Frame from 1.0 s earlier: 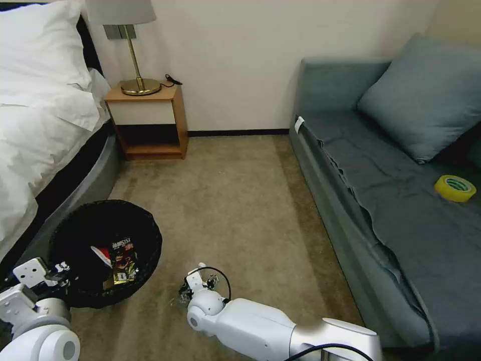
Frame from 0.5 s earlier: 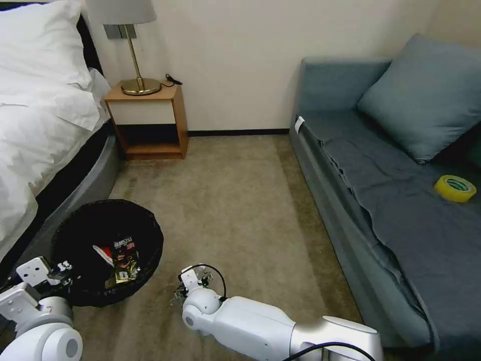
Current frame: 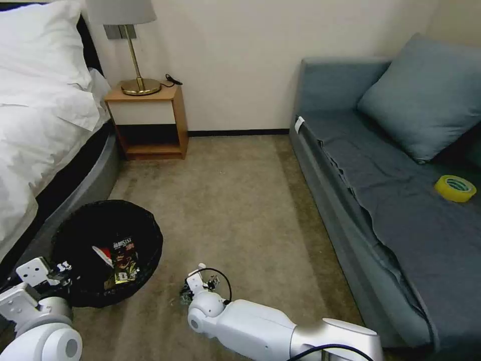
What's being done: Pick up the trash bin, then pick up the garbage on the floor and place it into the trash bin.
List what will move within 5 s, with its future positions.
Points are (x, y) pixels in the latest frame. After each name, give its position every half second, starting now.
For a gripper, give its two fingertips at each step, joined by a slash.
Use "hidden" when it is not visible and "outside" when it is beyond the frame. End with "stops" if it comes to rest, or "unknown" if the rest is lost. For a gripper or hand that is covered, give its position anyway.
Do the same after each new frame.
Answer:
trash bin with black liner: (107, 253) (109, 253) (110, 254) (107, 255) (110, 254) (110, 255) (111, 255) (112, 254) (113, 254) (115, 252) (122, 253)
clear plastic bottle with white cap: (188, 288) (187, 288) (186, 288) (186, 290) (185, 290) (184, 293) (182, 292) (179, 291) (192, 269) (226, 215) (150, 205)
robot's left gripper: (60, 260)/(61, 259) (60, 260)/(62, 259) (64, 259)/(65, 258) (61, 261)/(62, 260) (64, 260)/(65, 259) (64, 261)/(65, 260) (65, 260)/(66, 260) (67, 260)/(68, 259) (67, 258)/(68, 258) (71, 257)/(72, 256) (78, 256)/(80, 256)
robot's right gripper: (213, 279)/(189, 292) (209, 278)/(186, 292) (206, 276)/(182, 289) (210, 281)/(186, 294) (210, 282)/(185, 294) (206, 287)/(183, 300) (199, 290)/(188, 297) (190, 297)/(190, 297) (192, 284)/(192, 284) (228, 219)/(228, 219) (154, 212)/(154, 212)

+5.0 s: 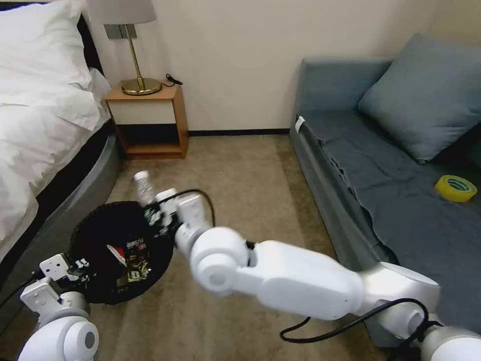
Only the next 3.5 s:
trash bin with black liner: (122, 253) (130, 250) (137, 254) (142, 280) (140, 276) stops
clear plastic bottle with white cap: (150, 205) (138, 239) (154, 258) (159, 277) (154, 273) stops
robot's left gripper: (78, 256)/(80, 256) (89, 254)/(90, 253) (97, 259)/(98, 259) (106, 288)/(107, 287) (94, 282)/(104, 274) (78, 237)/(113, 228) (110, 227)/(148, 225) (119, 228)/(157, 227)
robot's right gripper: (154, 212)/(154, 212) (144, 243)/(142, 244) (161, 220)/(138, 231) (178, 209)/(141, 226) (184, 208)/(148, 223) (214, 187)/(180, 196) (325, 157)/(285, 164) (373, 196)/(327, 192)

